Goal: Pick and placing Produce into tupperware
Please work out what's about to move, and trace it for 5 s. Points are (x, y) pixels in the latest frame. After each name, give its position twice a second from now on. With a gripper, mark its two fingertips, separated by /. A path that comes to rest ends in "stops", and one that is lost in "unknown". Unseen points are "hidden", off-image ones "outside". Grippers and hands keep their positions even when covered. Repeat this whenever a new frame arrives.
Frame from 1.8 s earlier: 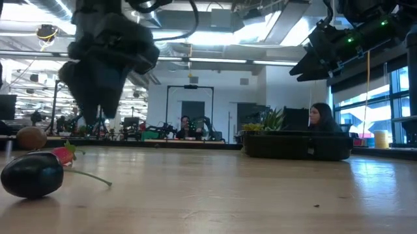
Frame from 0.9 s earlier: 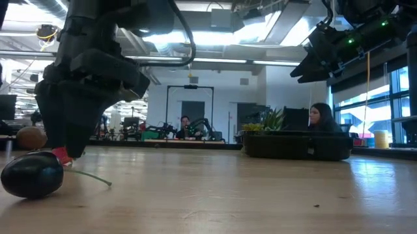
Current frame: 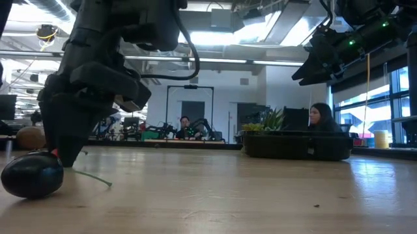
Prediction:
red strawberry: (62, 157) (89, 151) (187, 111) (250, 99) hidden hidden hidden hidden hidden hidden hidden
robot's left gripper: (61, 163)/(69, 166) (92, 155)/(97, 156) (210, 132)/(215, 126) (256, 97)/(260, 90) (256, 125)/(261, 119) (252, 104)/(256, 94) (178, 81)/(180, 77) (110, 86)/(111, 82) (89, 70)/(87, 65) (75, 23)/(66, 1) (63, 81)/(64, 73)

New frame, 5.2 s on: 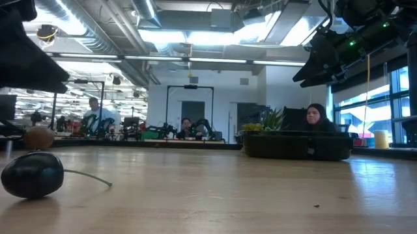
robot's left gripper: (69, 89)/(69, 78) (84, 87)/(87, 78) (80, 99)/(83, 90) (65, 124)/(67, 119) (57, 132)/(50, 129) (53, 147)/(45, 148) (49, 159)/(42, 161) (49, 158)/(43, 161) (45, 161)/(37, 164) (32, 161)/(23, 162) (37, 160)/(32, 160)
robot's right gripper: (293, 80)/(300, 86) (292, 91)/(299, 95) (282, 91)/(290, 95) (279, 86)/(287, 91) stops

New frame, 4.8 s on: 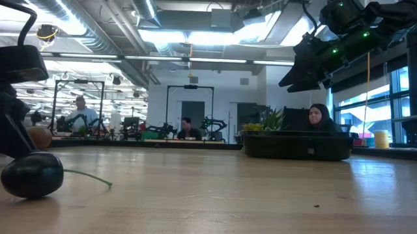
small dark fruit: hidden hidden hidden hidden (72, 148) (177, 87) (236, 71) (262, 124) hidden hidden hidden
robot's left gripper: (36, 160)/(30, 161) (40, 158)/(36, 159) (40, 157)/(38, 158) (40, 157)/(39, 157) (77, 147)/(78, 147) (181, 89)/(182, 88) (239, 73)/(240, 72) (264, 123)/(266, 122) (256, 119)/(260, 117) (221, 85)/(230, 81) (181, 77)/(190, 74)

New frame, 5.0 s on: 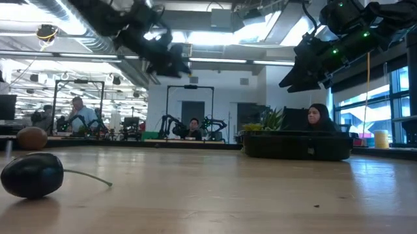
robot's left gripper: (181, 77)/(190, 74) (162, 102)/(170, 97) (161, 114)/(170, 110) (155, 132)/(165, 128) (150, 136)/(161, 132) stops

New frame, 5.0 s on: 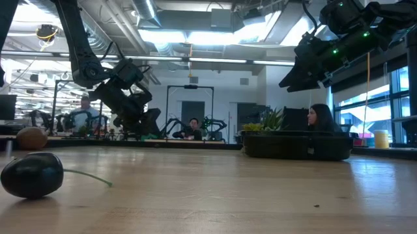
robot's left gripper: (149, 135)/(160, 135) (150, 138)/(162, 137) (152, 137)/(164, 137) (151, 141)/(163, 142) (149, 144)/(162, 145) (155, 143)/(166, 143) (154, 147)/(165, 148) (155, 148)/(164, 148) (155, 148)/(163, 148) (157, 148)/(163, 148) (159, 148)/(162, 148)

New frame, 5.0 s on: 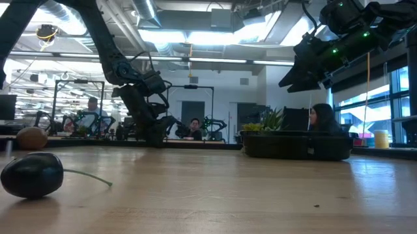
small dark round berry: (158, 146) (161, 146) (199, 148) stops
robot's left gripper: (159, 148)/(162, 148) (163, 146)/(164, 146) (193, 119)/(193, 119) (206, 110)/(207, 108) (200, 113)/(206, 109) (192, 116)/(200, 115) (194, 123)/(199, 120) (198, 131)/(201, 130) (198, 142)/(200, 142) (200, 141)/(203, 142) (196, 145)/(199, 146)

